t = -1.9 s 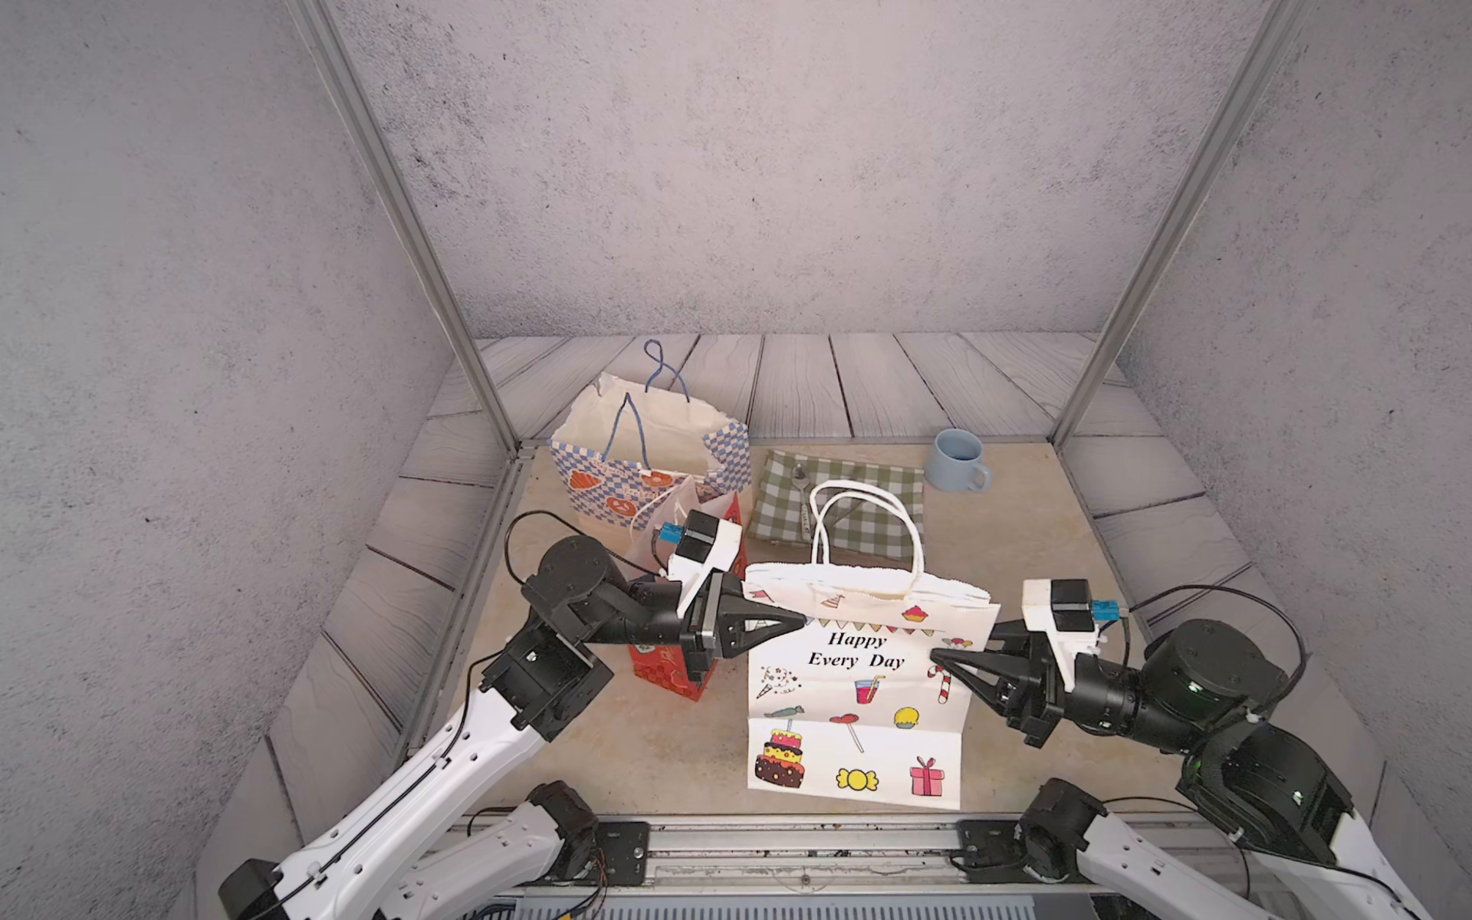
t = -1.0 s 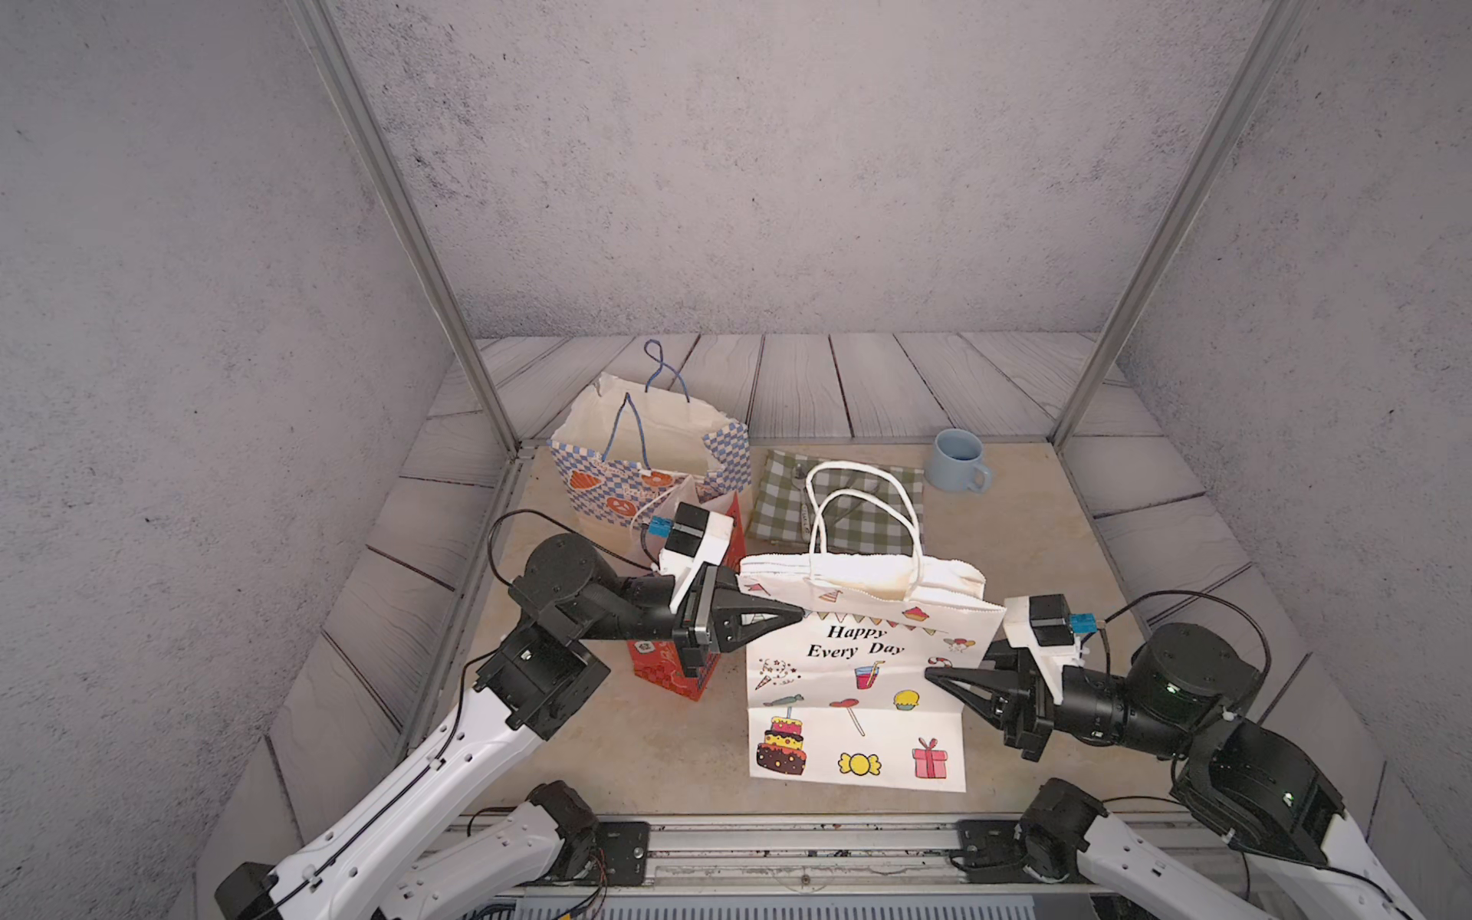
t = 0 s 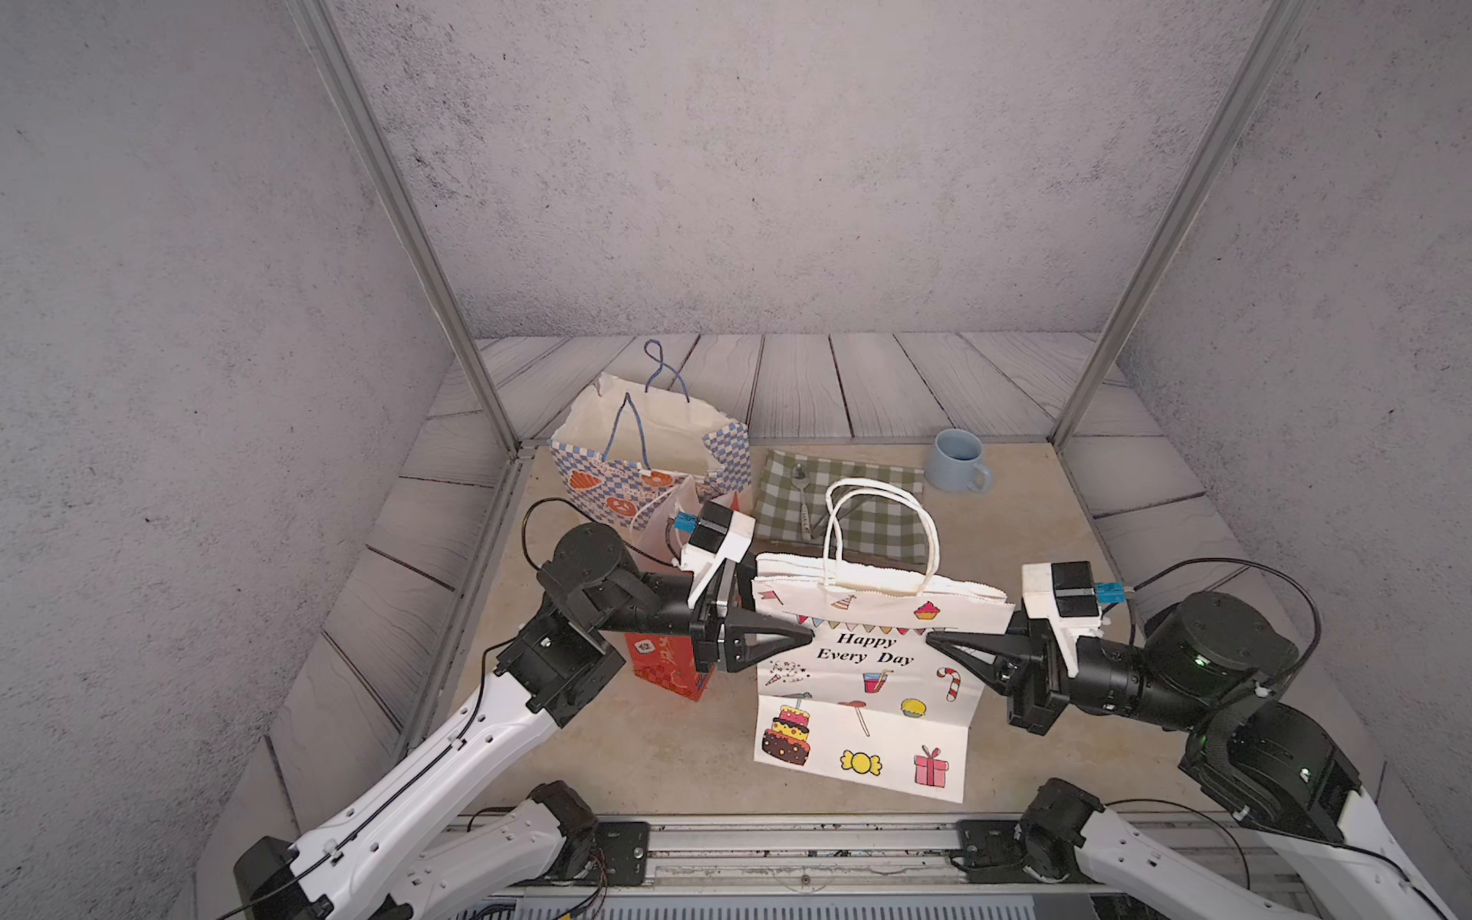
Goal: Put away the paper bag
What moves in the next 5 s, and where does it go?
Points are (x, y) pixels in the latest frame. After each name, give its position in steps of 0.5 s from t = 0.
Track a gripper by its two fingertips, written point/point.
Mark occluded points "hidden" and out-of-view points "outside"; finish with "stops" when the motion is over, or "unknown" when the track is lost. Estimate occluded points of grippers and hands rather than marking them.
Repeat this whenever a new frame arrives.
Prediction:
white Happy Every Day paper bag: (872, 669) (872, 660) (872, 651) (872, 651) (874, 632) (886, 601) (879, 591) (865, 593) (844, 600) (869, 599) (877, 593)
robot's left gripper: (813, 595)/(810, 634) (808, 602)/(808, 660) (804, 622)/(804, 663) (803, 635)/(803, 653) (780, 598)/(789, 661) (706, 619)/(729, 691) (735, 588)/(764, 663) (757, 573)/(782, 652) (769, 579)/(787, 660) (782, 584)/(791, 661) (794, 591)/(792, 654)
robot's right gripper: (926, 633)/(926, 630) (933, 612)/(934, 610) (935, 596)/(935, 595) (934, 597)/(935, 595) (940, 587)/(941, 586) (966, 570)/(967, 568) (947, 561)/(948, 559) (915, 581)/(915, 579) (897, 607)/(897, 606) (908, 614)/(907, 613) (927, 607)/(927, 605)

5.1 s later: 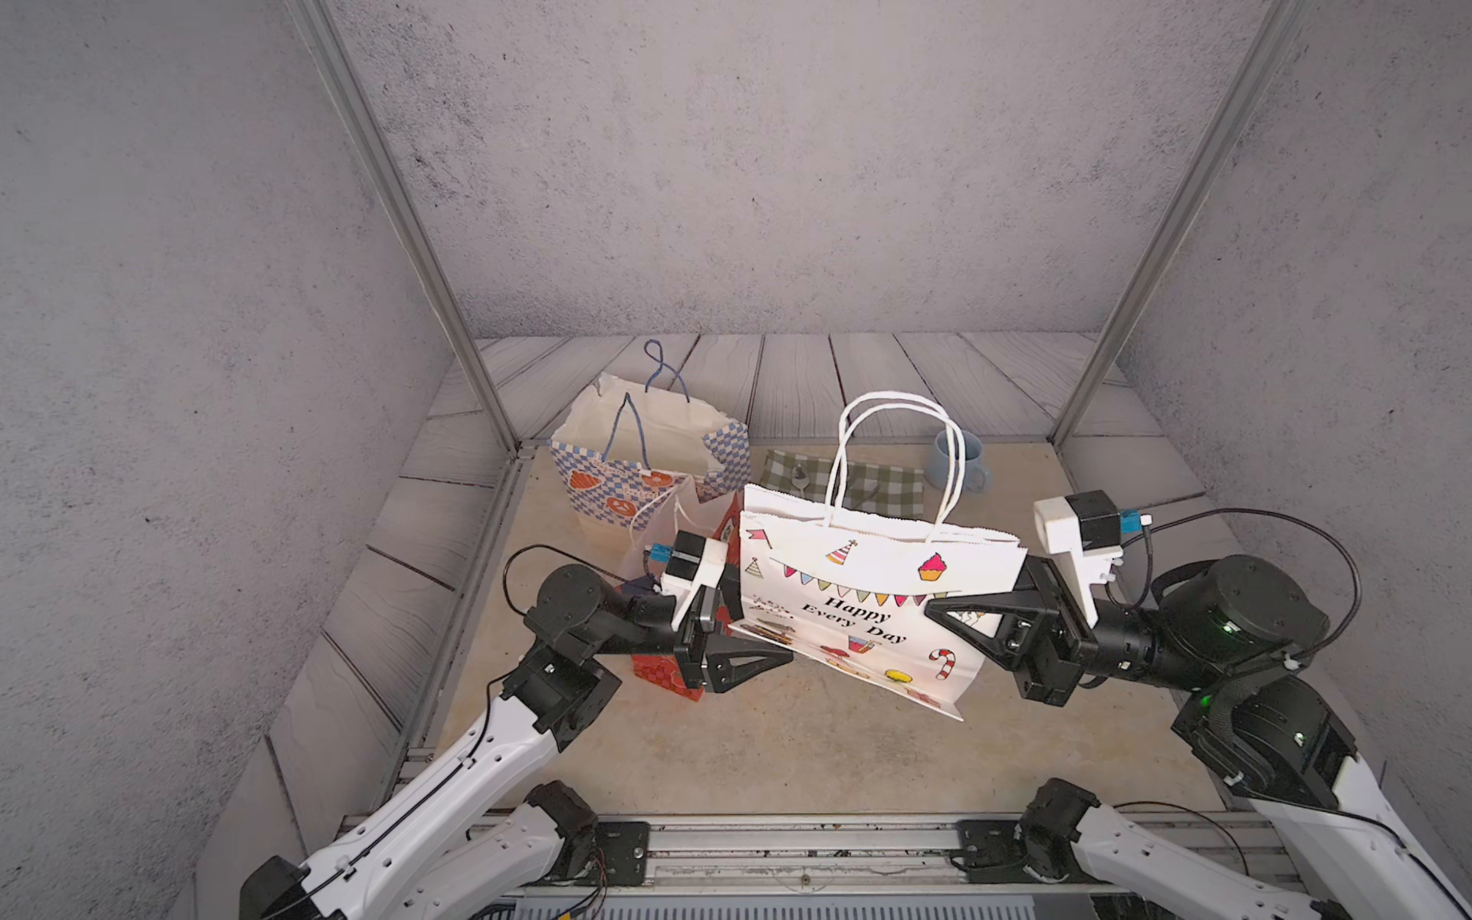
white Happy Every Day paper bag: (874, 591) (870, 593) (868, 590) (851, 558) (851, 548) (849, 552) (849, 554) (853, 564) (861, 575) stops
robot's left gripper: (795, 599)/(791, 652) (793, 620)/(790, 642) (792, 630)/(792, 632) (782, 606)/(782, 609) (786, 599)/(787, 602) (780, 606)/(780, 608) (779, 610)/(779, 613) (781, 607)/(781, 610) (782, 609)/(782, 612) (789, 618)/(789, 620) (789, 621)/(789, 624)
robot's right gripper: (924, 605)/(923, 603) (920, 605)/(920, 603) (917, 618)/(914, 587) (981, 659)/(1004, 589) (892, 667)/(904, 610) (934, 661)/(952, 588) (910, 641)/(910, 607) (918, 632)/(920, 576) (908, 614)/(912, 560) (930, 541)/(931, 539) (937, 534)/(938, 532)

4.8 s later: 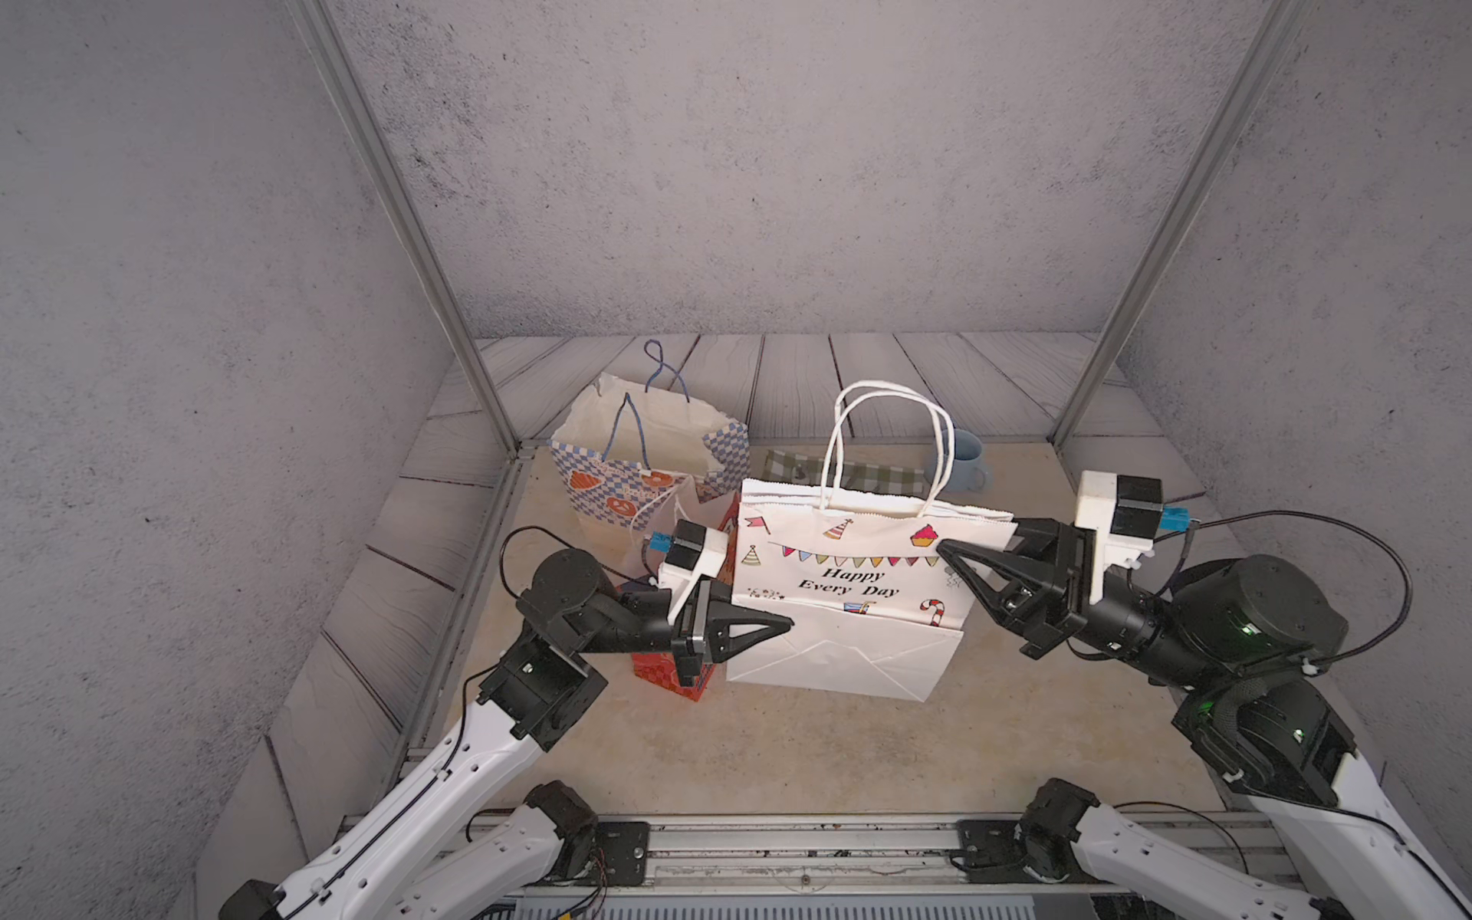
white Happy Every Day paper bag: (862, 584) (860, 577) (858, 570) (864, 575) (873, 581) (880, 584) (882, 588) (885, 589) (891, 585) stops
robot's left gripper: (789, 619)/(789, 621) (789, 624)/(789, 626) (786, 613)/(787, 616) (793, 613)/(793, 615) (800, 590)/(799, 626) (797, 594)/(797, 597) (787, 553)/(786, 568) (775, 513)/(777, 556) (774, 482)/(778, 547) (784, 568)/(792, 646) (797, 603)/(796, 629)
robot's right gripper: (937, 541)/(944, 519) (923, 569)/(948, 514) (942, 657)/(968, 600) (909, 637)/(921, 598) (910, 623)/(910, 620) (918, 628)/(918, 626) (921, 634)/(922, 631) (920, 638)/(920, 636) (923, 639)/(924, 636) stops

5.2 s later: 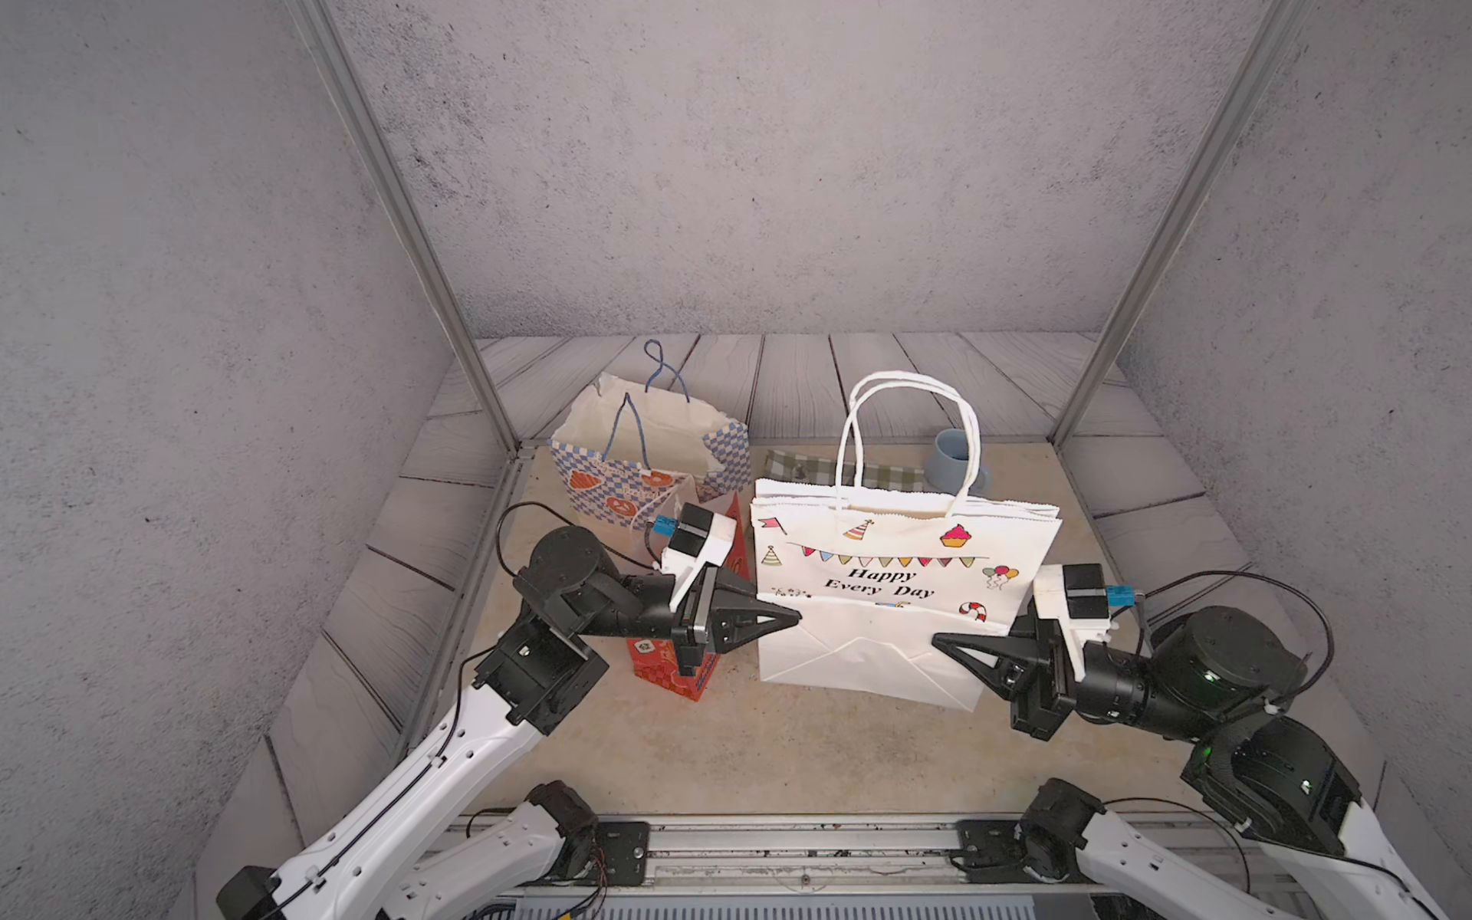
white Happy Every Day paper bag: (895, 589) (890, 580) (881, 534) (980, 570) (996, 596) (986, 609) (961, 638) (960, 659) stops
robot's left gripper: (798, 613)/(798, 616) (803, 585)/(803, 597) (804, 555)/(805, 557) (929, 583)/(930, 584) (969, 596)/(970, 597) (962, 605)/(963, 605) (930, 635)/(931, 635) (888, 652)/(928, 648) (863, 610)/(906, 620) (785, 539)/(837, 568) (601, 491)/(668, 507)
robot's right gripper: (932, 633)/(932, 630) (928, 630)/(929, 628) (963, 625)/(996, 560) (1127, 571)/(1206, 556) (1074, 573)/(1154, 551) (1037, 588)/(1110, 565) (1021, 600)/(1090, 576) (1013, 604)/(1082, 580) (991, 596)/(1058, 570) (939, 579)/(1006, 557) (918, 572)/(982, 548)

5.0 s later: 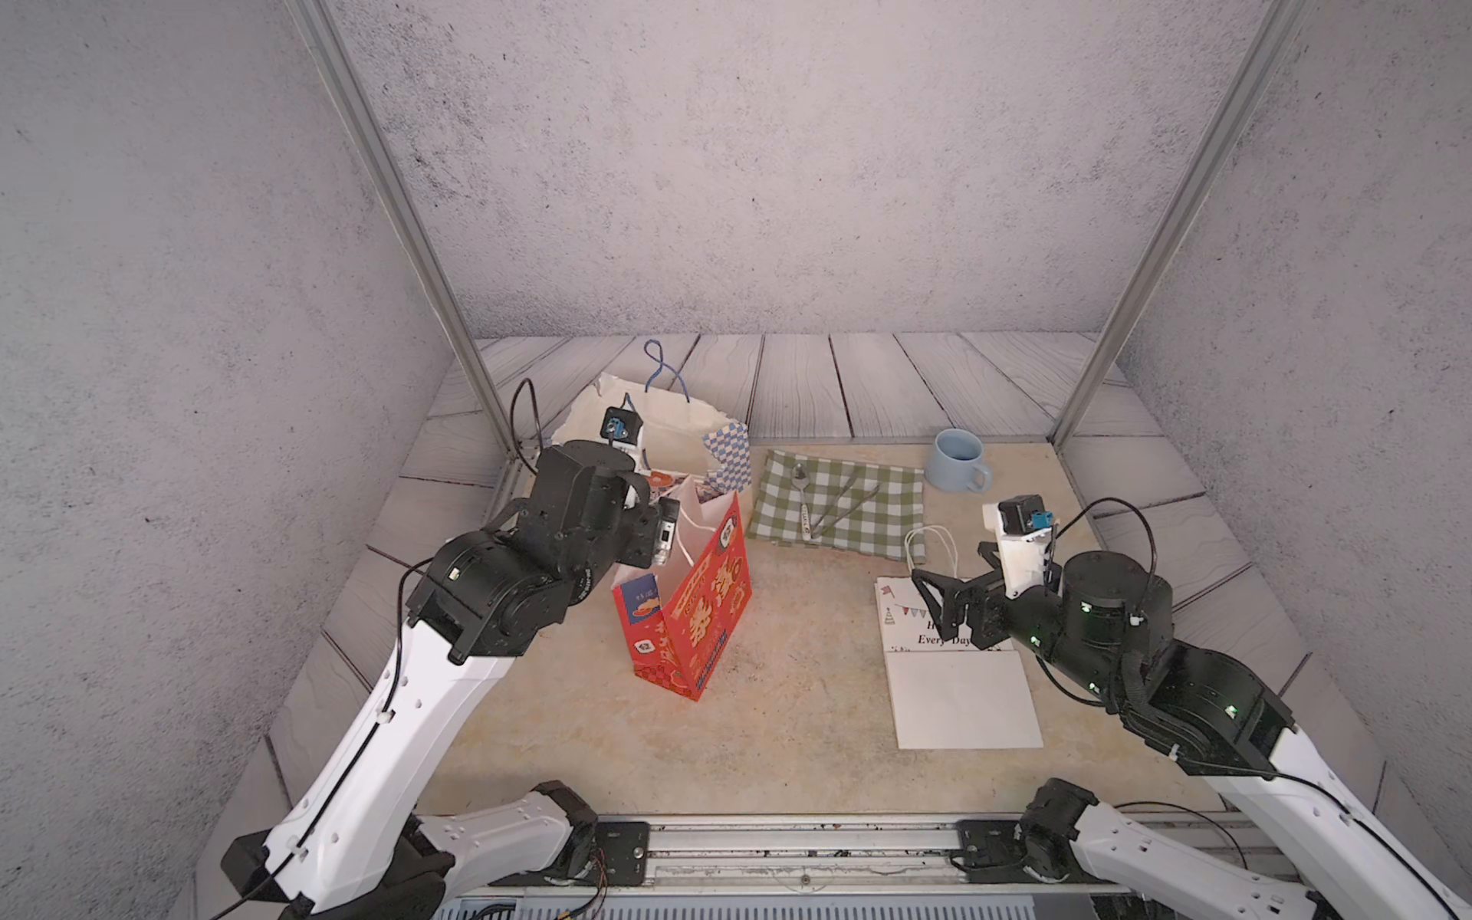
red paper bag with gold characters: (683, 589) (683, 589) (683, 589) (683, 588) (683, 589) (698, 612) (750, 645) (773, 655) stops
robot's left gripper: (601, 491)/(668, 507) (592, 523)/(651, 546) (608, 526)/(646, 542) (638, 540)/(654, 546) (640, 538)/(642, 539) (665, 572)/(666, 574) (735, 623)/(736, 625) (755, 624)/(755, 625) stops
robot's right gripper: (918, 572)/(982, 548) (916, 579)/(979, 555) (931, 580)/(995, 558) (932, 583)/(995, 561) (928, 590)/(990, 566) (884, 668)/(922, 615) (858, 694)/(875, 622) (858, 715)/(862, 649) (841, 688)/(846, 641) (826, 681)/(834, 622) (874, 700)/(897, 627)

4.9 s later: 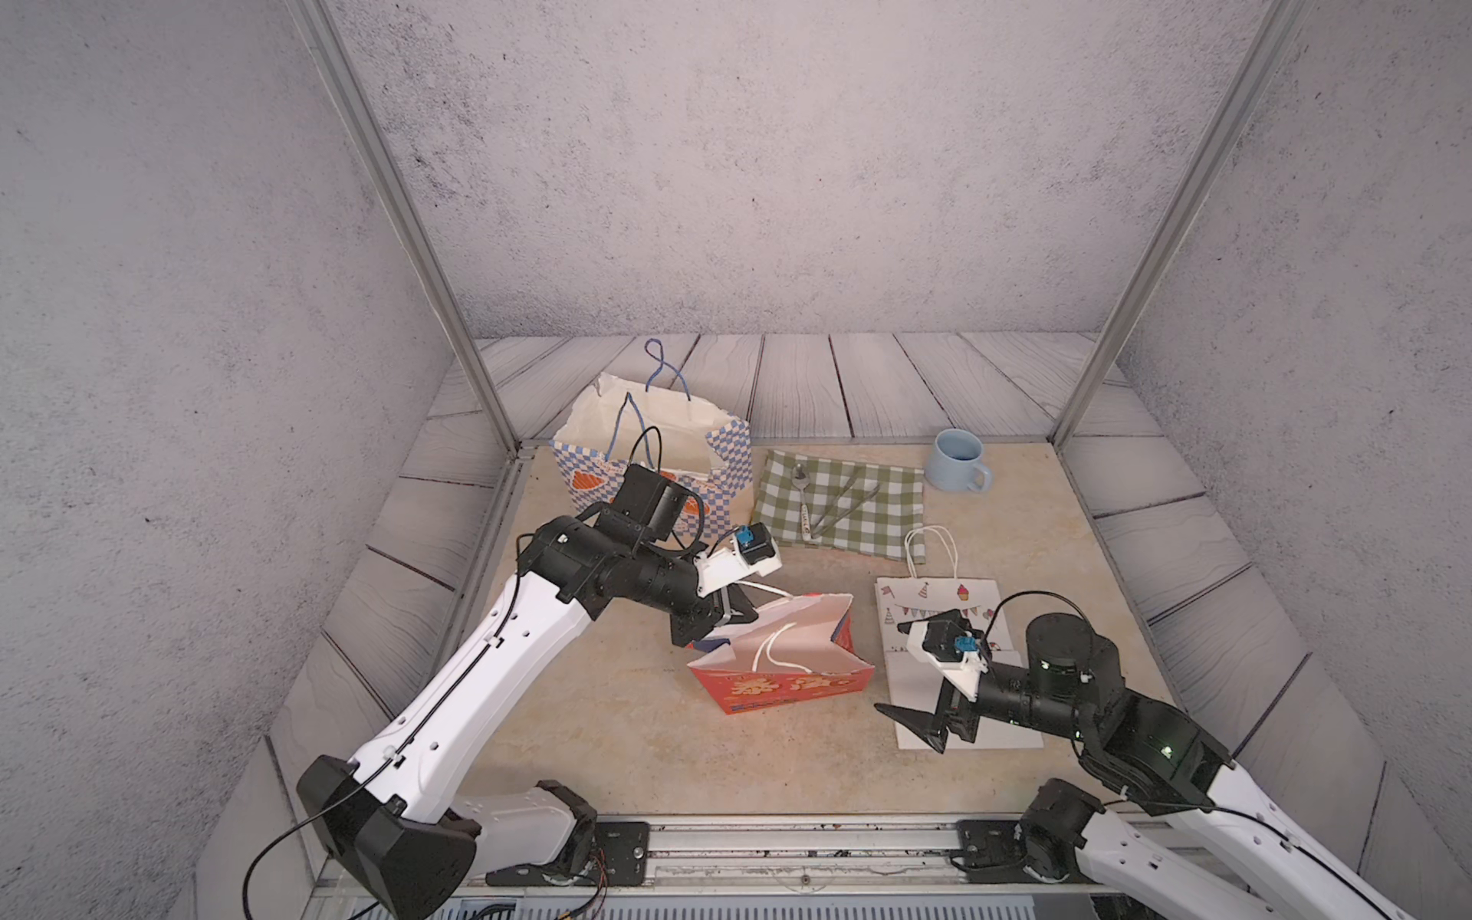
red paper bag with gold characters: (780, 653) (782, 662) (790, 680) (794, 699) (798, 697) (790, 705) (792, 709) (802, 710) (810, 705) (803, 675) (796, 681)
robot's left gripper: (756, 617)/(756, 619) (760, 629)/(760, 631) (764, 639)/(764, 641) (764, 637)/(764, 639) (764, 640)/(764, 642) (763, 617)/(766, 660) (681, 570)/(711, 641) (671, 618)/(708, 682) (719, 571)/(732, 639) (734, 590)/(732, 617) (731, 604)/(731, 606)
robot's right gripper: (876, 704)/(898, 630) (844, 687)/(856, 610) (846, 704)/(846, 632) (845, 691)/(845, 645) (839, 707)/(842, 639) (838, 690)/(840, 656) (843, 680)/(844, 667) (853, 666)/(853, 664) (883, 671)/(883, 669) (879, 639)/(879, 636) (868, 645)/(869, 599)

